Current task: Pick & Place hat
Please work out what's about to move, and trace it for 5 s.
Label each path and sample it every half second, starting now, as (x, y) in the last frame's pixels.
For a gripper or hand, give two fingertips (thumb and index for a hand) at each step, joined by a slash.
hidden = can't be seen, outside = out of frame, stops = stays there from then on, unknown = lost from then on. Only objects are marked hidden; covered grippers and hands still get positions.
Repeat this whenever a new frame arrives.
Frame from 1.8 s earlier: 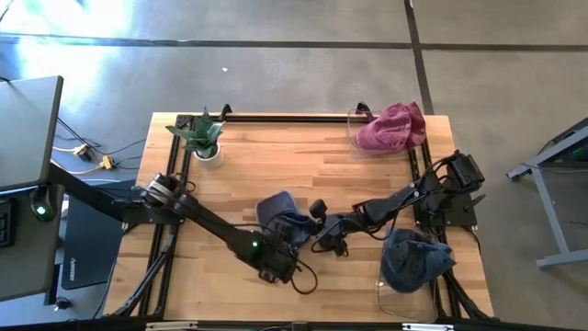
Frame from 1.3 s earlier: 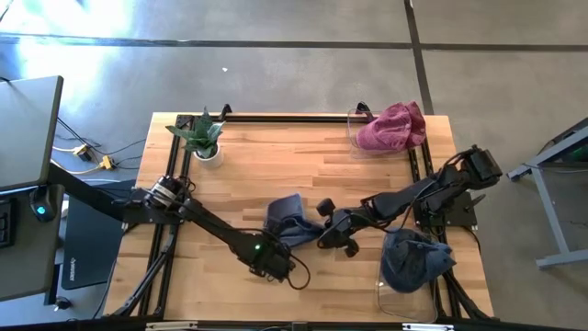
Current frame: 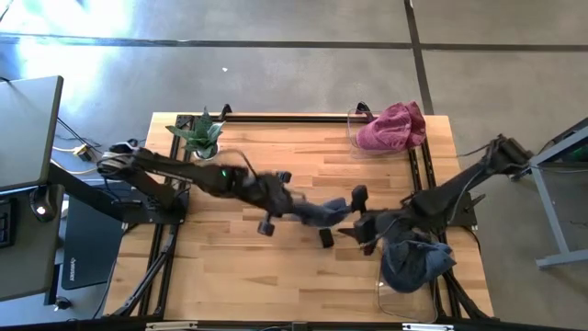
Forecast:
blue baseball cap: (320, 213) (311, 226) (312, 228) (316, 230) (316, 233) (318, 231) (339, 238) (369, 252) (400, 267) (408, 272) (410, 276)
small black block: (326, 238) (326, 238) (326, 238) (326, 238) (328, 239) (333, 238) (338, 238) (342, 237) (346, 236) stops
robot's left gripper: (297, 213)/(297, 213) (303, 217)/(303, 217) (303, 217)/(303, 217) (300, 230)/(300, 230) (301, 227)/(301, 227) (303, 220)/(300, 227) (287, 189)/(286, 207) (297, 186)/(298, 204) (296, 181)/(299, 199) (303, 171)/(308, 189) (307, 164)/(313, 182)
robot's right gripper: (338, 230)/(335, 214) (330, 223)/(328, 205) (324, 221)/(322, 212) (334, 225)/(325, 206) (331, 241)/(320, 230) (327, 232)/(327, 232) (366, 235)/(366, 234) (411, 260)/(411, 260) (427, 276)/(427, 276) stops

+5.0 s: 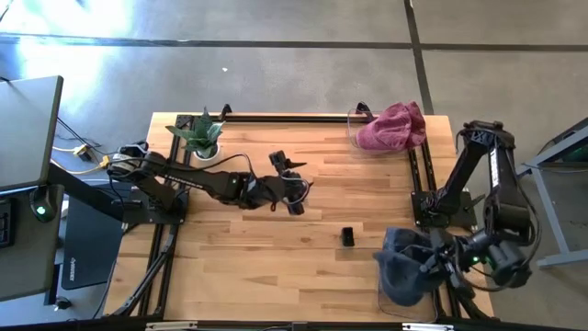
robot's left gripper: (307, 164)/(313, 182) (336, 206)/(331, 226) (369, 240)/(361, 255) (388, 239)/(387, 244) (386, 243)/(386, 243) (371, 269)/(371, 269) (379, 258)/(379, 258) (387, 252)/(387, 252) (385, 253)/(385, 253) (385, 248)/(385, 248) (369, 248)/(369, 248)
robot's right gripper: (424, 277)/(424, 277) (433, 279)/(433, 279) (427, 264)/(427, 264) (427, 264)/(427, 264) (420, 268)/(420, 268) (424, 277)/(424, 277) (422, 270)/(422, 270) (419, 270)/(419, 266) (420, 284)/(419, 275) (438, 278)/(440, 272) (429, 253)/(430, 246)

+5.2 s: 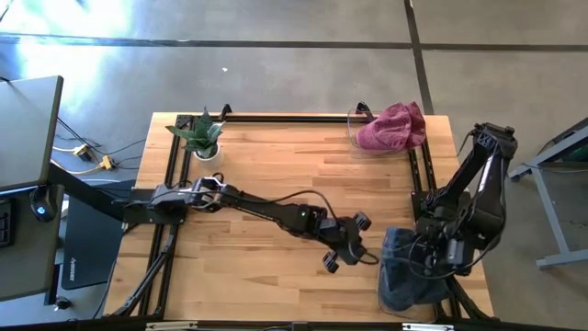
blue baseball cap: (412, 279) (412, 279) (411, 273) (410, 268) (409, 268) (404, 269) (400, 270) stops
blue baseball cap: (414, 260) (414, 260) (411, 255) (408, 251) (407, 251) (403, 252) (399, 253) stops
clear plastic bin: (408, 278) (408, 278) (406, 273) (404, 269) (404, 269) (401, 270) stops
robot's left gripper: (367, 250)/(367, 250) (365, 248)/(365, 249) (365, 247)/(365, 247) (368, 248)/(368, 248) (371, 236)/(371, 237) (378, 243)/(378, 243) (381, 240)/(381, 240) (368, 241)/(368, 241) (377, 240)/(377, 240) (375, 230)/(375, 230) (355, 253)/(355, 253)
robot's right gripper: (426, 252)/(428, 241) (414, 245)/(413, 242) (402, 230)/(403, 223) (422, 240)/(423, 231) (447, 236)/(447, 236) (421, 232)/(421, 232) (424, 222)/(424, 222) (424, 237)/(424, 237) (405, 232)/(405, 232) (407, 222)/(407, 221) (395, 250)/(395, 250)

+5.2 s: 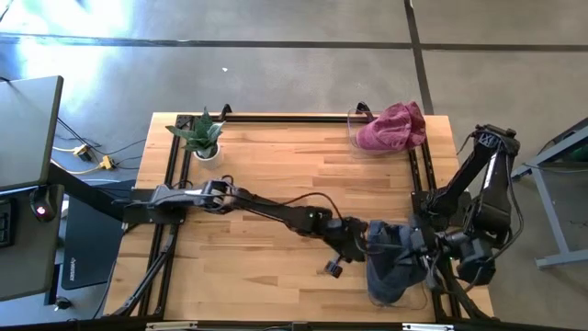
blue baseball cap: (398, 269) (398, 269) (398, 269) (399, 271) (401, 274) (404, 276) (406, 278) (407, 279) (411, 278) stops
blue baseball cap: (397, 252) (397, 252) (397, 252) (397, 252) (397, 253) (399, 257) (400, 258) (402, 258) (409, 256) stops
clear plastic bin: (397, 268) (397, 268) (397, 268) (397, 268) (398, 269) (402, 272) (404, 274) (405, 274) (409, 273) stops
robot's left gripper: (364, 262)/(364, 262) (369, 269)/(369, 269) (357, 282)/(357, 282) (378, 277)/(378, 277) (348, 258)/(348, 258) (341, 262)/(341, 262) (335, 260)/(335, 260) (289, 236)/(289, 236) (288, 240)/(288, 240) (334, 218)/(334, 218) (346, 171)/(346, 171)
robot's right gripper: (394, 262)/(394, 262) (395, 255)/(395, 255) (396, 249)/(396, 248) (398, 254)/(398, 253) (395, 299)/(395, 299) (428, 296)/(428, 296) (399, 286)/(399, 286) (354, 242)/(354, 242) (382, 225)/(382, 225) (359, 218)/(359, 218) (362, 190)/(362, 190)

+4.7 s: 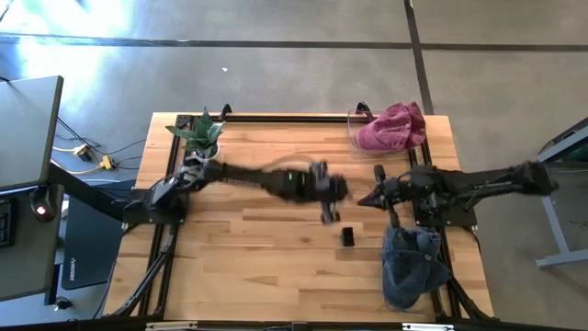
robot's left gripper: (339, 192)/(339, 192) (341, 153)/(341, 153) (291, 148)/(291, 148) (253, 178)/(253, 178) (234, 186)/(234, 186) (233, 178)/(233, 178) (236, 183)/(236, 183) stops
robot's right gripper: (357, 205)/(357, 205) (364, 184)/(364, 184) (363, 174)/(363, 174) (363, 170)/(363, 170) (363, 172)/(363, 172) (363, 173)/(363, 173) (363, 171)/(363, 171) (362, 179)/(362, 179) (370, 191)/(370, 191) stops

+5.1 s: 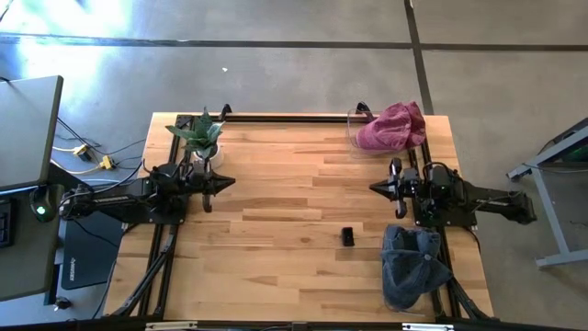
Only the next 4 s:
human hand: outside (334, 249)/(342, 234) outside outside outside (28, 202)/(41, 199) (30, 200)/(43, 195) (31, 196)/(45, 191) (31, 195)/(45, 190)

